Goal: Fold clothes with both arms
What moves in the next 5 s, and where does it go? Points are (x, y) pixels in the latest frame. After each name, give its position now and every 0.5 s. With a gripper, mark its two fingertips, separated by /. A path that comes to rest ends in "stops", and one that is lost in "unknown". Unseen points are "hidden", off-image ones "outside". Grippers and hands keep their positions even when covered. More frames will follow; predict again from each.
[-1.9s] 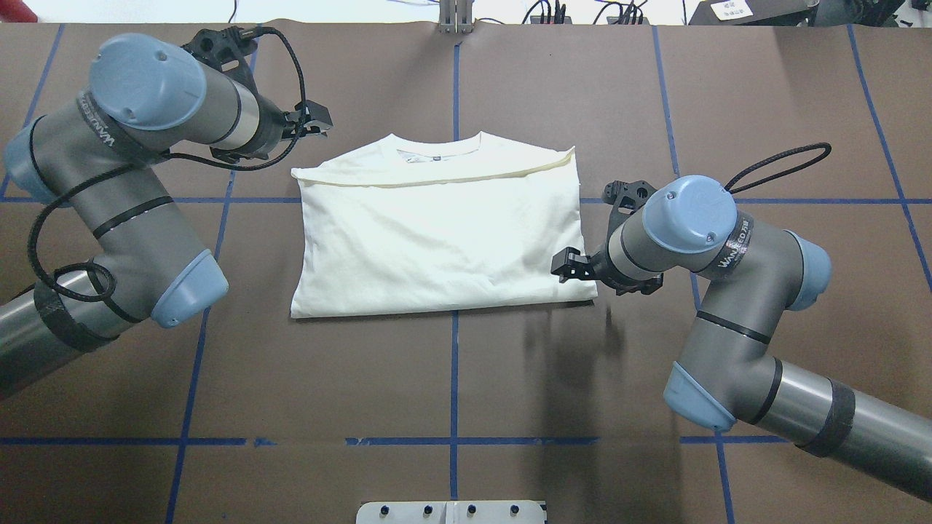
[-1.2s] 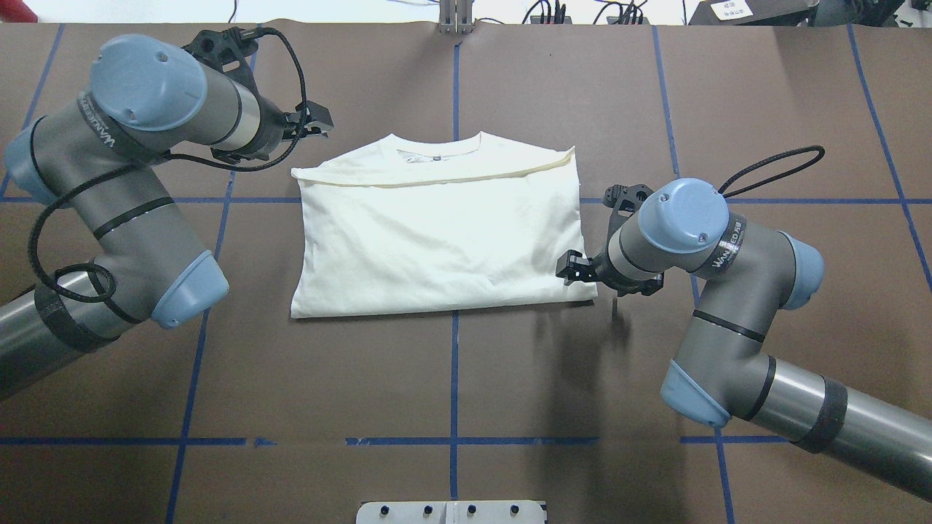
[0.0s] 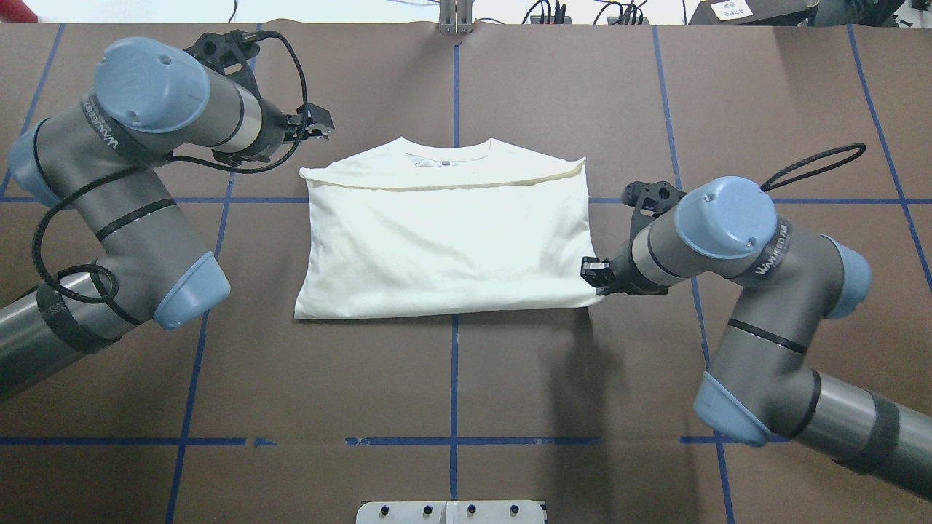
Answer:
white T-shirt: (447, 234) (514, 294) (545, 334) (550, 342) (550, 342) (550, 342) (550, 342) (550, 342) (550, 342) (550, 342) (542, 336)
robot's left gripper: (269, 154)/(323, 136) (279, 160)/(332, 140) (300, 181)/(353, 160) (338, 257)/(390, 233) (360, 334)/(406, 301) (350, 349)/(395, 317) (354, 363)/(396, 333) (359, 362)/(395, 337) (365, 357)/(390, 340) (378, 349)/(378, 349) (371, 330)/(371, 329)
robot's right gripper: (600, 290)/(600, 290) (657, 385)/(658, 385) (674, 470)/(680, 471) (617, 390)/(661, 399) (593, 293)/(651, 312) (580, 276)/(638, 295) stops

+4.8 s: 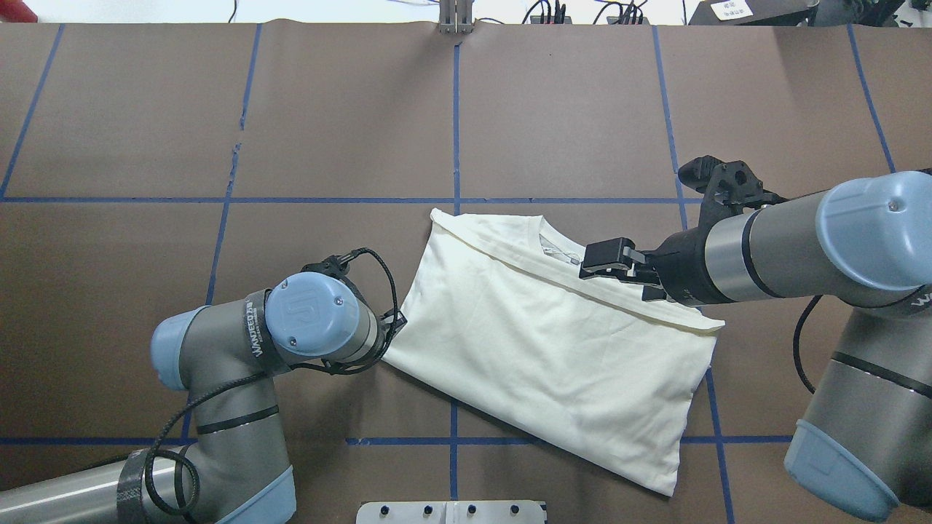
white T-shirt: (550, 342) (527, 325) (503, 303) (481, 272) (471, 257) (465, 249) (460, 243) stops
robot's left gripper: (376, 345)/(377, 344) (355, 286)/(355, 285) (361, 191)/(361, 191) (396, 128)/(396, 128) (400, 111)/(401, 111) (382, 108)/(383, 107) (354, 134)/(391, 114) (307, 171)/(358, 149) (248, 208)/(307, 184) (234, 218)/(295, 194) (239, 227)/(299, 203)
robot's right gripper: (583, 272)/(640, 292) (586, 272)/(644, 293) (588, 271)/(645, 291) (588, 269)/(645, 290) (588, 269)/(645, 290) (585, 269)/(642, 290) (586, 276)/(643, 295) (548, 295)/(607, 305) (520, 312)/(576, 313) (511, 330)/(564, 328) (517, 329)/(572, 327)

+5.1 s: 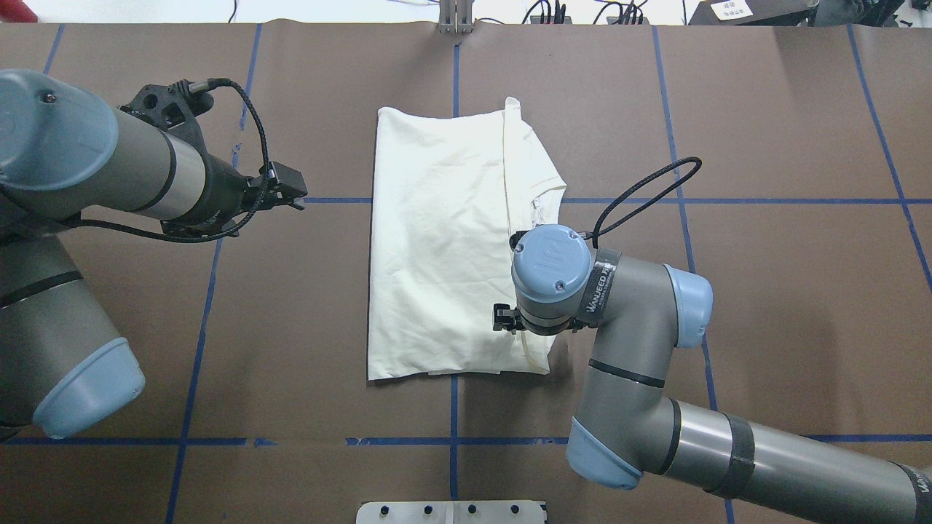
robot's left gripper: (240, 229)/(300, 205) (246, 238)/(306, 216) (247, 239)/(308, 216) (249, 240)/(309, 217) (251, 243)/(311, 220) (262, 254)/(322, 231) (270, 264)/(330, 240) (275, 267)/(335, 243) (321, 316)/(374, 283) (362, 354)/(406, 319) (360, 355)/(397, 325)
robot's right gripper: (519, 329)/(574, 327) (521, 332)/(576, 329) (518, 345)/(573, 341) (525, 348)/(579, 344) (532, 336)/(587, 334) (545, 327)/(600, 325) (578, 304)/(634, 300) (568, 284)/(625, 281) (526, 273)/(584, 270) (511, 272)/(571, 271) (508, 271)/(568, 271)

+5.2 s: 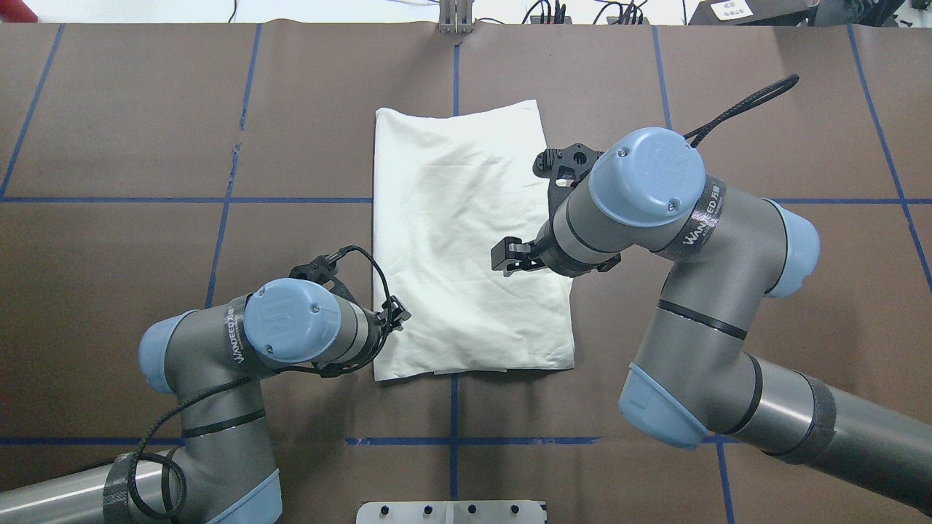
robot's left gripper: (361, 363)/(398, 334) (367, 371)/(402, 345) (373, 370)/(398, 352) (379, 373)/(397, 361) (390, 378)/(391, 377) stops
robot's right gripper: (508, 270)/(568, 271) (508, 269)/(568, 270) (508, 269)/(568, 270) (510, 270)/(570, 271) (511, 270)/(571, 271) (504, 291)/(562, 306) (508, 325)/(561, 351) (521, 344)/(571, 371) (526, 349)/(576, 375) stops

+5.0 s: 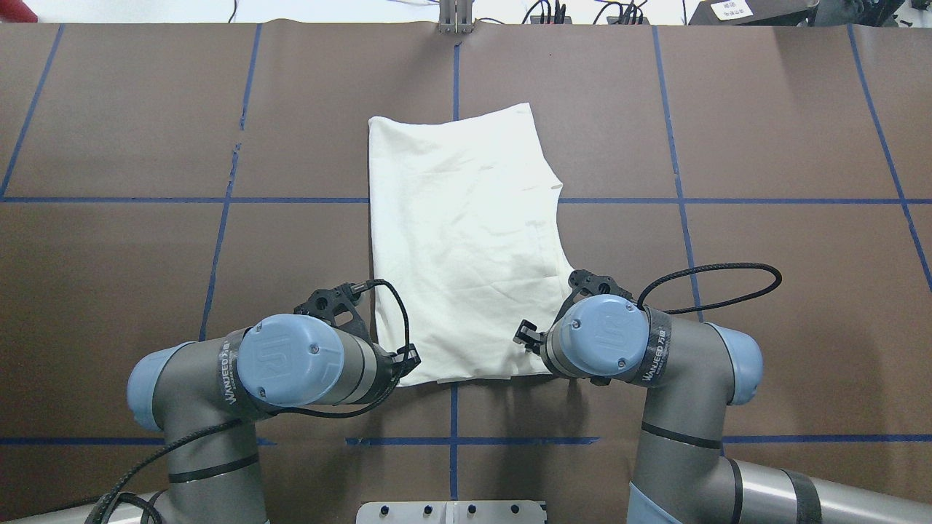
white T-shirt: (466, 249) (466, 249) (466, 251) (460, 281) (455, 311) (452, 303) (452, 270) (453, 252) stops
robot's left gripper: (392, 377)/(394, 376) (391, 377)/(393, 376) (391, 377)/(393, 376) (390, 378)/(391, 377) (382, 431)/(384, 430) (384, 426)/(386, 425) (366, 293)/(368, 293) (366, 192)/(369, 190) (315, 152)/(359, 137) (350, 189)/(392, 165) (386, 261)/(427, 238)
robot's right gripper: (531, 346)/(577, 369) (538, 350)/(565, 364) (544, 352)/(546, 353) (537, 349)/(539, 350) (533, 397)/(535, 399) (521, 378)/(524, 380) (506, 258)/(509, 259) (499, 194)/(510, 200) (507, 150)/(548, 170) (549, 102)/(597, 122) (593, 72)/(644, 88)

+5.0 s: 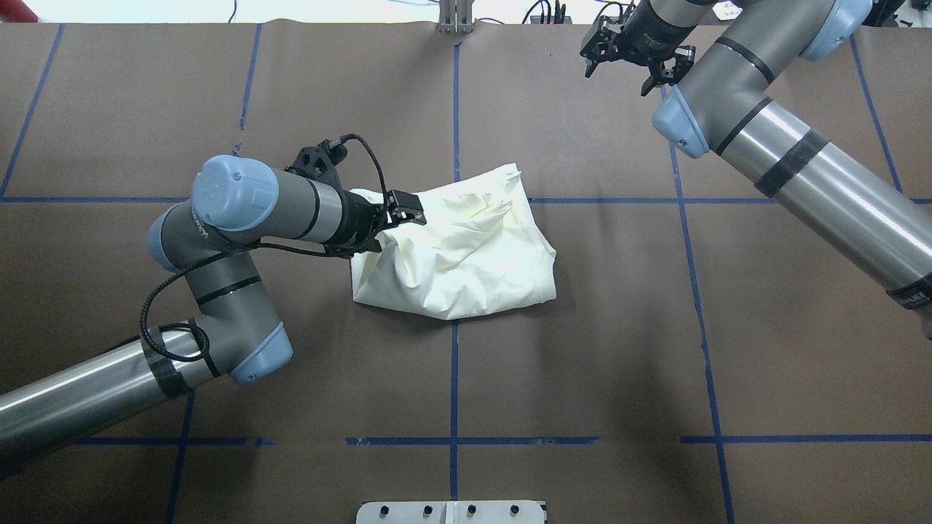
white T-shirt: (453, 249) (449, 265) (443, 274) (437, 282) (434, 287) (434, 287) (434, 287) (434, 286) (434, 285) (417, 277) (403, 269)
robot's left gripper: (385, 255)/(426, 231) (389, 334)/(431, 313) (389, 383)/(433, 362) (286, 323)/(328, 299) (292, 268)/(334, 243) (320, 266)/(359, 244) (332, 275)/(363, 258) (347, 278)/(359, 272) (347, 268)/(347, 267) (318, 247)/(318, 247) (301, 226)/(302, 225)
robot's right gripper: (592, 73)/(643, 89) (599, 62)/(650, 79) (600, 61)/(651, 77) (606, 67)/(658, 82) (608, 68)/(660, 81) (608, 68)/(660, 82) (609, 68)/(661, 81) (609, 68)/(661, 81) (611, 67)/(663, 81) (611, 66)/(663, 80) (619, 72)/(671, 86)

